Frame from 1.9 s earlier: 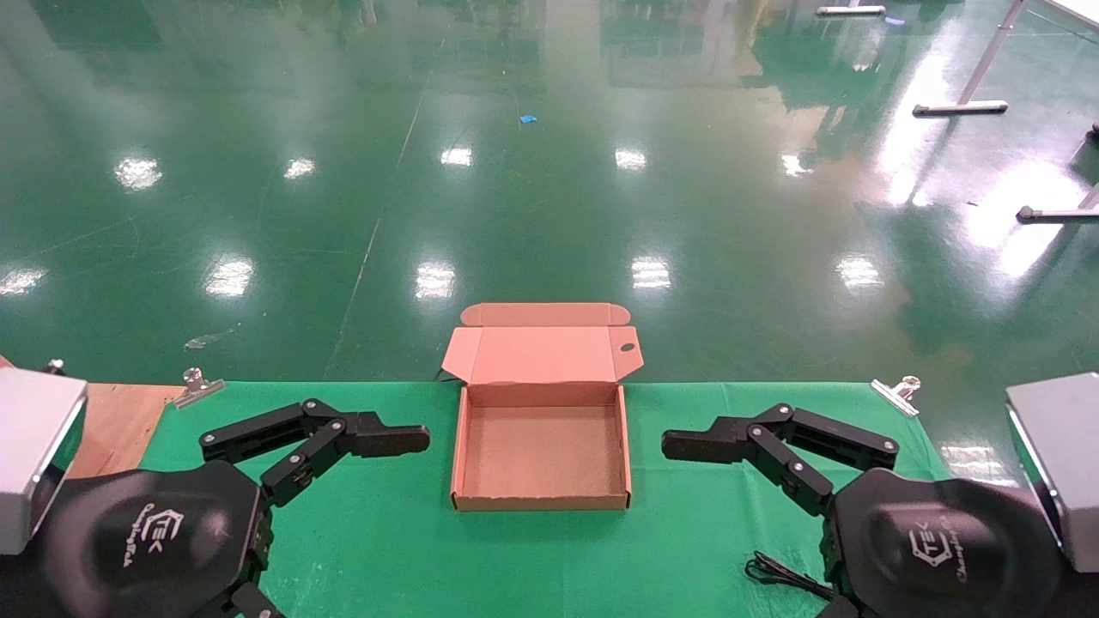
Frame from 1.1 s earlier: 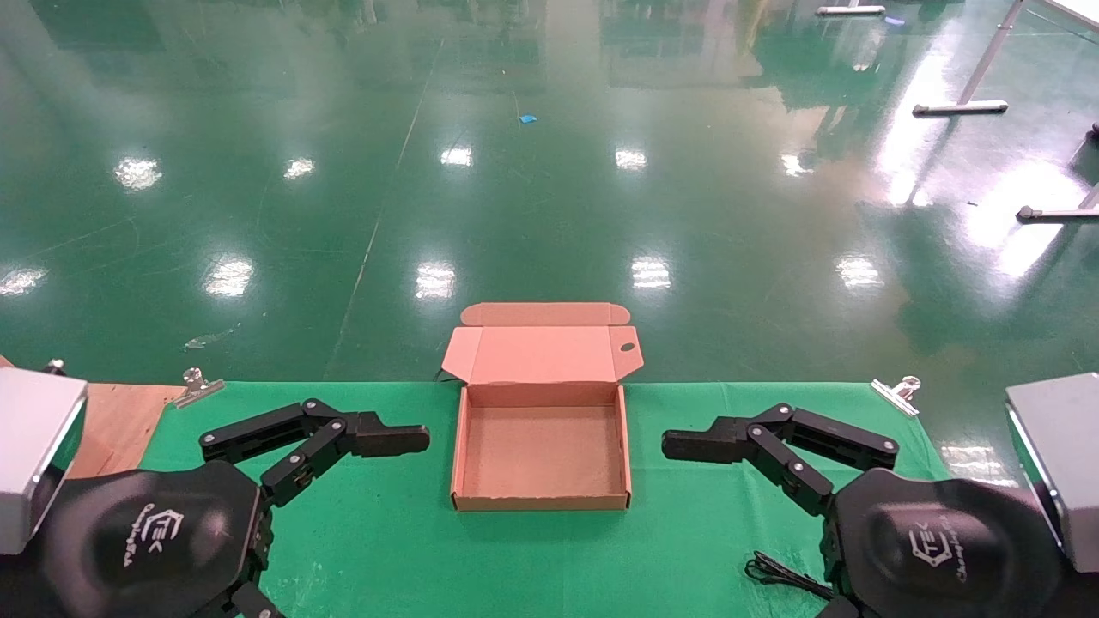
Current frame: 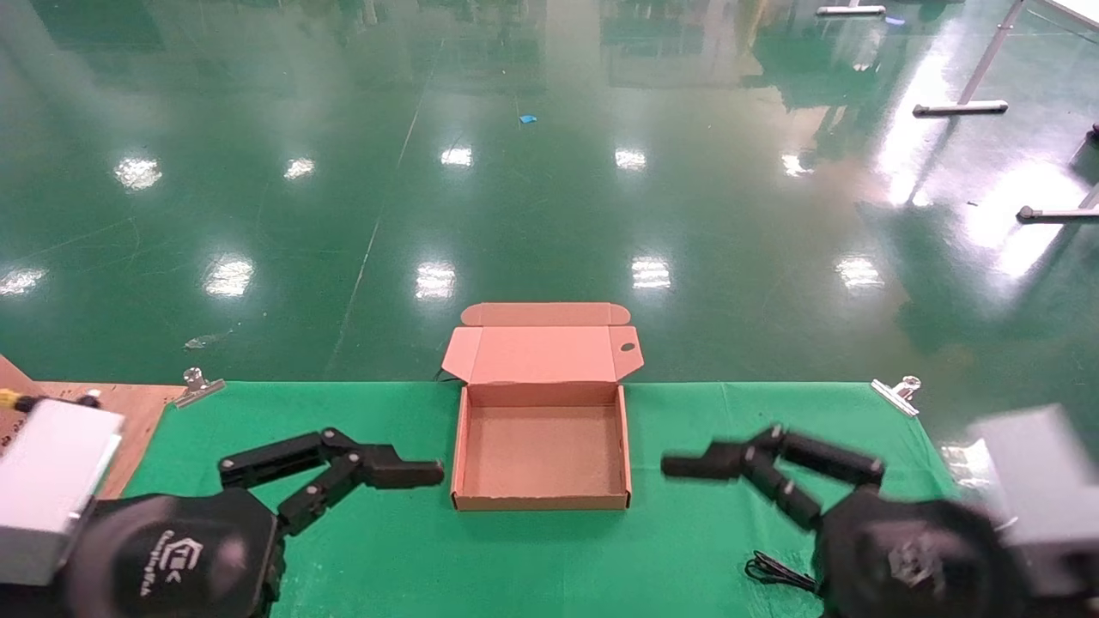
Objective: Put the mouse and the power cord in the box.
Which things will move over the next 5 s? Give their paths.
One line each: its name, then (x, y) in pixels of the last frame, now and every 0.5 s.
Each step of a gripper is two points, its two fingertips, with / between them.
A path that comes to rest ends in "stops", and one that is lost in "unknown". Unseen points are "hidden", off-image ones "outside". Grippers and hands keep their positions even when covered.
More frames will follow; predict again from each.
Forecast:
black wired mouse: (835, 603) (835, 603) (835, 603) (835, 603) (835, 603) (835, 603) (835, 603) (835, 607) (845, 581) (788, 481) (658, 321)
black bundled power cord: hidden hidden hidden hidden hidden hidden hidden hidden hidden (340, 512) (448, 306)
robot's left gripper: outside/(425, 511) outside/(389, 606) outside outside/(306, 610) outside/(309, 607) outside/(312, 613) outside outside outside (351, 499)/(353, 488) (436, 333)/(438, 323)
robot's right gripper: outside/(671, 537) outside/(765, 593) outside/(854, 560) outside/(842, 556) outside/(813, 546) (829, 616)/(806, 547) outside/(807, 567) outside/(807, 594) (807, 576)/(804, 569) (765, 431)/(763, 425) (663, 286)/(662, 280)

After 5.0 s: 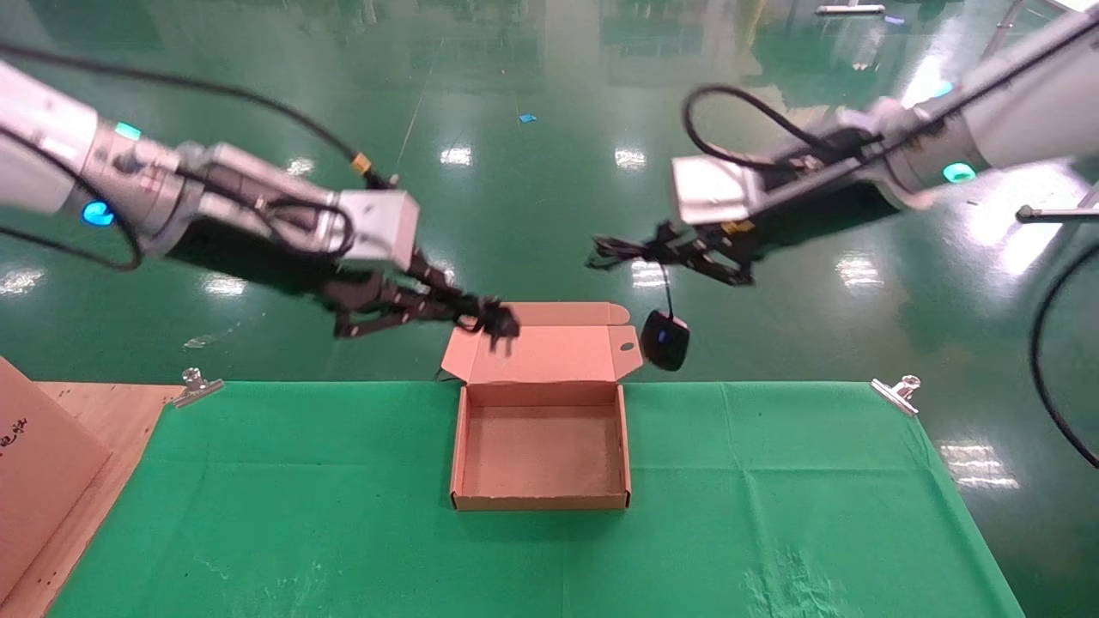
black wired mouse: (658, 321) (599, 307) (642, 354) (660, 379) (678, 405) (677, 410) (656, 402) (619, 410) (576, 430) (541, 447) (544, 452)
black bundled power cord: (448, 306) (467, 287) (532, 282) (537, 344) (541, 407) (542, 442) stops
robot's left gripper: (436, 333)/(438, 323) (457, 283)/(459, 273) (515, 303)/(514, 295) (533, 403)/(532, 395) (550, 422)/(549, 414) (554, 427)/(553, 415) (552, 422)/(547, 390) (430, 437)/(416, 378) (318, 474)/(297, 406) (302, 478)/(279, 410) (301, 478)/(278, 410)
robot's right gripper: (663, 286)/(662, 280) (631, 260)/(630, 255) (648, 297)/(647, 292) (691, 341)/(691, 335) (702, 367)/(701, 361) (696, 364)/(695, 359) (659, 357)/(659, 352) (562, 357)/(561, 352) (506, 395)/(505, 390) (543, 394)/(543, 389) (546, 398)/(546, 389)

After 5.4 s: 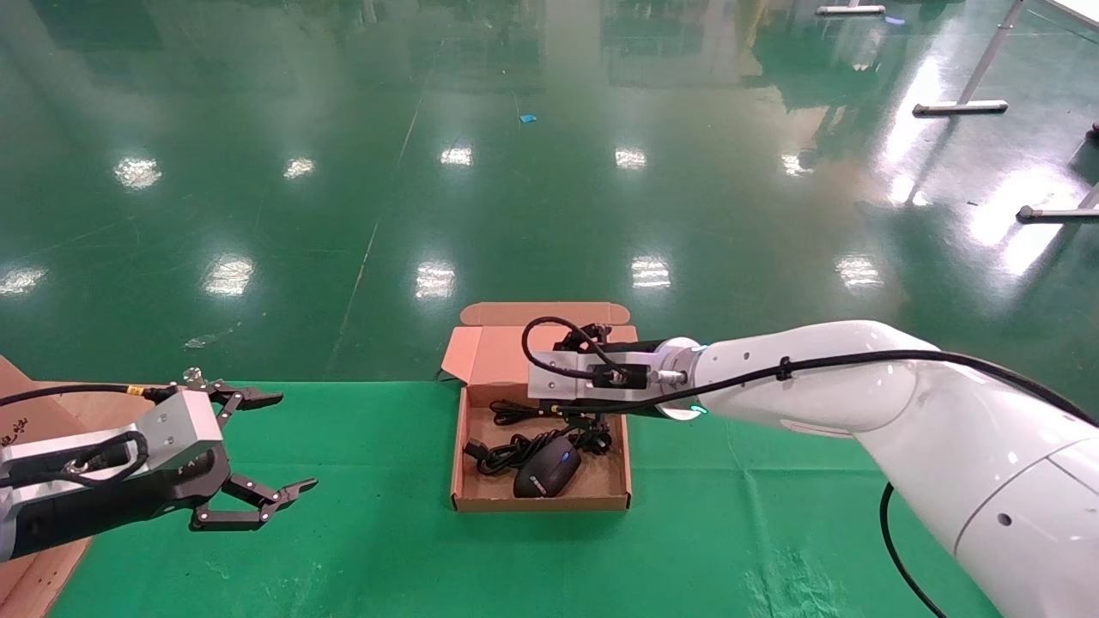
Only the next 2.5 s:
robot's left gripper: (305, 478)/(282, 409) (347, 473)/(323, 401) (390, 479)/(366, 396) (414, 508)/(397, 405) (412, 583)/(410, 441) outside/(409, 462)
robot's right gripper: (547, 405)/(548, 382) (536, 453)/(546, 401) (534, 482)/(558, 412) (565, 504)/(591, 417) (640, 594)/(650, 459) outside/(686, 508)

